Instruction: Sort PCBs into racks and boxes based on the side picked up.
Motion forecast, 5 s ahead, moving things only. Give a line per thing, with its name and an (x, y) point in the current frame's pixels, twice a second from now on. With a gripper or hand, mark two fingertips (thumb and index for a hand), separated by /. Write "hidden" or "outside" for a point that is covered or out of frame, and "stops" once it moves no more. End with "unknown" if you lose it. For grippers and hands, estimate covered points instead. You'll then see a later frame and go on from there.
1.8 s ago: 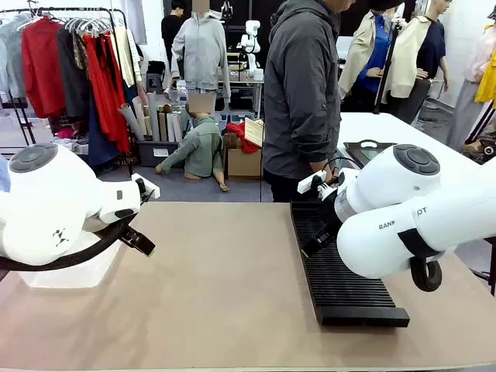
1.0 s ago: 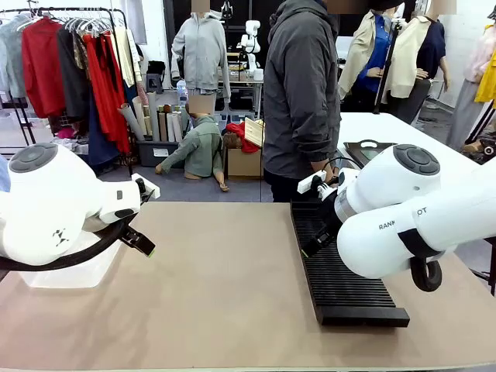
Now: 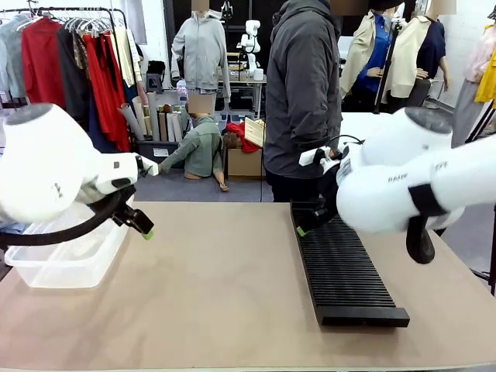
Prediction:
black tray: hidden hidden (372, 152) (337, 154) (282, 166) (251, 174) (242, 178) (235, 181) (231, 181) (227, 179) (225, 178)
green circuit board: hidden hidden hidden (327, 157) (265, 169) (232, 175) (220, 175) (208, 171) (204, 163) (203, 171) (200, 180)
green circuit board: hidden hidden hidden (338, 149) (295, 163) (270, 173) (260, 176) (254, 178) (250, 176) (245, 174) (243, 173)
hand on the left: outside outside (364, 152)/(360, 161) (307, 158)/(304, 164) (234, 162)/(228, 169) (206, 166)/(204, 172) (203, 168)/(213, 172) (196, 164)/(213, 166) (200, 153)/(201, 156) (205, 158)/(195, 162) (202, 166)/(192, 170)
hand on the right: outside outside (358, 134)/(366, 132) (350, 138)/(358, 139) (322, 156)/(328, 162) (303, 167)/(308, 175) (295, 171)/(300, 177) (289, 171)/(294, 178) (283, 168)/(288, 175) (279, 165)/(284, 172) (277, 164)/(282, 171)
robot's left gripper: (149, 237)/(124, 224) (142, 197)/(121, 199) (108, 163)/(98, 182) (55, 143)/(59, 171) (60, 147)/(65, 175) (57, 147)/(61, 175) (58, 148)/(62, 175) (58, 148)/(62, 175) (58, 148)/(62, 175) (58, 148)/(62, 175) (68, 149)/(72, 176)
robot's right gripper: (327, 218)/(301, 230) (336, 211)/(314, 208) (353, 188)/(349, 162) (389, 175)/(399, 140) (391, 183)/(401, 149) stops

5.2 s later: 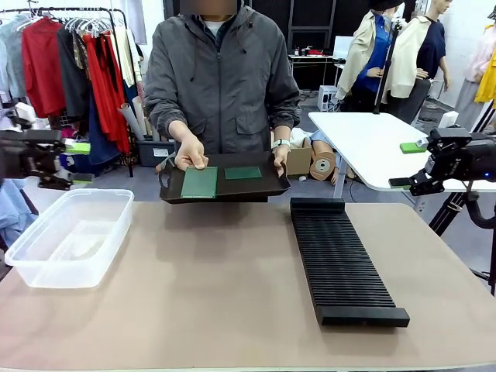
black tray: (224, 177) (223, 179) (228, 181) (234, 184) (234, 184) (233, 185) (232, 185) (232, 185) (232, 185) (231, 183) (228, 182)
green circuit board: (199, 182) (196, 184) (192, 185) (193, 191) (194, 196) stops
green circuit board: (243, 173) (243, 175) (248, 178) (253, 181) (253, 181) (253, 181) (252, 181) (251, 181) (251, 181) (250, 180) (246, 179)
hand on the left: (201, 167)/(191, 170) (198, 169)/(189, 172) (195, 171)/(186, 174) (197, 177)/(187, 178) (197, 181)/(188, 182) (197, 181)/(188, 182) (197, 181)/(188, 182) (198, 181)/(188, 182) (198, 181)/(188, 182) (198, 178)/(189, 181) (193, 166)/(190, 175)
hand on the right: (277, 164)/(281, 171) (278, 168)/(282, 175) (284, 173)/(288, 180) (289, 175)/(294, 183) (289, 175)/(294, 183) (288, 175)/(293, 183) (287, 176)/(292, 183) (287, 176)/(291, 183) (287, 176)/(291, 183) (286, 174)/(291, 182) (282, 172)/(286, 180)
robot's left gripper: (86, 150)/(89, 177) (130, 165)/(132, 192) (149, 165)/(154, 193) (173, 172)/(177, 199) (186, 178)/(189, 205) (192, 179)/(194, 203) (197, 188)/(198, 199) (198, 194)/(198, 194) stops

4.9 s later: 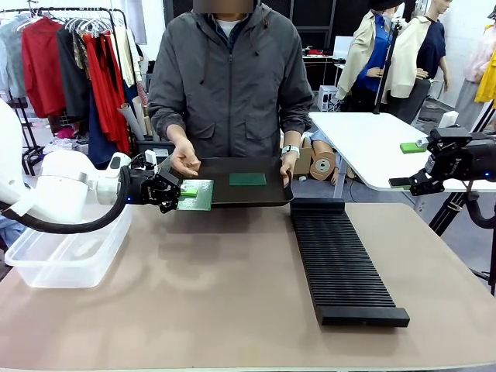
green circuit board: (195, 195) (195, 195) (195, 195) (195, 195) (190, 193) (179, 192) (142, 189) (120, 194) (107, 205) (95, 215) (94, 225)
green circuit board: (247, 179) (243, 177) (243, 175) (243, 174) (249, 175) (253, 176) (257, 175) (257, 175) (254, 175) (250, 175) (250, 178)
hand on the left: (198, 164)/(196, 174) (175, 173)/(164, 175) (172, 174)/(163, 175) (172, 174)/(163, 175) (177, 174)/(167, 174) (182, 173)/(171, 172) (186, 172)/(176, 170) (185, 172)/(175, 170) (181, 173)/(170, 172) (176, 174)/(165, 173) (176, 175)/(165, 173)
hand on the right: (283, 173)/(288, 181) (277, 170)/(282, 177) (277, 168)/(282, 176) (278, 167)/(283, 174) (284, 169)/(288, 176) (289, 170)/(294, 177) (293, 170)/(298, 177) (284, 169)/(289, 175) (265, 166)/(272, 173) (247, 164)/(255, 171) (245, 167)/(260, 174)
robot's left gripper: (198, 194)/(198, 195) (198, 194)/(198, 195) (198, 194)/(198, 195) (198, 194)/(198, 195) (198, 194)/(198, 195) (184, 190)/(184, 191) (143, 186)/(143, 187) (113, 190)/(113, 191) (94, 202)/(94, 202) (96, 214)/(96, 214) (96, 225)/(96, 226)

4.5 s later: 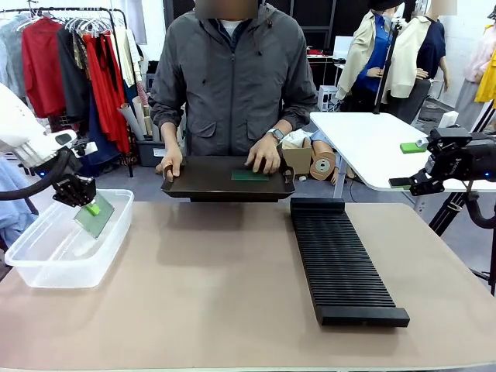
black tray: (228, 177) (228, 178) (227, 179) (227, 180) (227, 180) (226, 180) (226, 180) (224, 179) (221, 177) (219, 174) (218, 174)
green circuit board: (95, 215) (94, 225) (93, 234) (93, 241) stops
green circuit board: (250, 175) (250, 178) (250, 181) (250, 183) (252, 181) (254, 180) (254, 176) (242, 166) (230, 157) (225, 159) (227, 162)
hand on the right: (247, 164)/(255, 171) (245, 167)/(260, 174) (243, 170)/(264, 177) (243, 173)/(268, 179) (247, 172)/(265, 178) (252, 172)/(262, 176) (254, 167)/(261, 170) (243, 156)/(249, 159) (230, 147)/(237, 151) (224, 149)/(232, 152) (227, 152)/(235, 154)
robot's left gripper: (96, 214)/(96, 214) (96, 225)/(96, 226) (99, 229)/(97, 230) (99, 215)/(84, 219) (94, 195)/(68, 200) (94, 197)/(67, 203) (95, 198)/(69, 204) (98, 194)/(73, 204) (101, 169)/(88, 190) (97, 153)/(98, 181) (99, 152)/(102, 179)

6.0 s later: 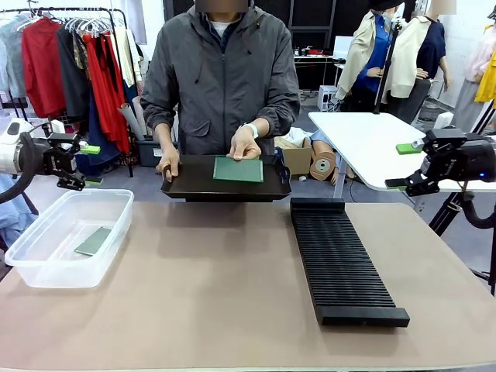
green circuit board: (238, 170) (243, 173) (246, 176) (249, 178) (250, 181) (250, 182) (251, 184) (251, 183) stops
hand on the right: (237, 159)/(246, 161) (242, 161)/(250, 164) (245, 164)/(254, 166) (248, 167)/(256, 169) (248, 169)/(257, 171) (248, 171)/(257, 173) (249, 173)/(257, 174) (248, 172)/(257, 173) stops
robot's right gripper: (387, 183)/(396, 150) (343, 185)/(349, 153) (321, 193)/(325, 165) (302, 191)/(308, 166) (285, 190)/(291, 165) (276, 185)/(278, 161) (268, 187)/(269, 163) (262, 184)/(263, 167) (256, 179)/(256, 174) stops

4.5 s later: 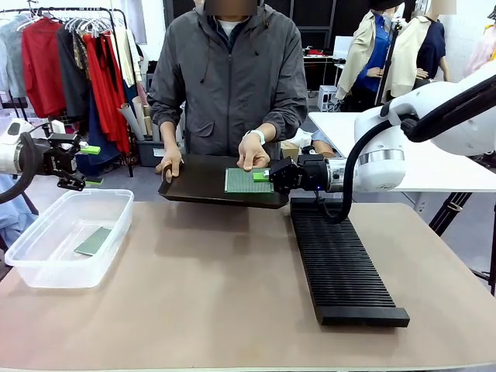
black tray: (224, 181) (224, 181) (223, 181) (221, 180) (218, 178) (215, 176) (213, 176) (214, 178) (217, 179) stops
green circuit board: (250, 181) (250, 181) (250, 181) (250, 181) (250, 181) (250, 181) (262, 175) (292, 167) (323, 174) (335, 199) (332, 213)
hand on the left: (175, 175)/(164, 175) (175, 175)/(164, 175) (175, 175)/(164, 175) (172, 175)/(162, 175) (168, 174)/(159, 174) (164, 173)/(155, 173) (163, 173)/(154, 173) (163, 174)/(154, 174) (167, 175)/(157, 175) (169, 172)/(160, 172) (171, 170)/(160, 170)
hand on the right: (247, 169)/(257, 171) (248, 169)/(257, 171) (247, 166)/(254, 170) (251, 162)/(255, 168) (262, 163)/(267, 169) (273, 164)/(278, 170) (274, 163)/(279, 169) (276, 169)/(277, 176) (282, 175)/(279, 183) stops
robot's right gripper: (255, 177)/(255, 176) (256, 177)/(256, 177) (256, 177)/(256, 177) (256, 177)/(256, 177) (256, 177)/(256, 177) (256, 177)/(256, 177) (261, 173)/(261, 172) (300, 164)/(300, 164) (332, 172)/(332, 172) (341, 198)/(342, 198) (338, 213)/(338, 214)

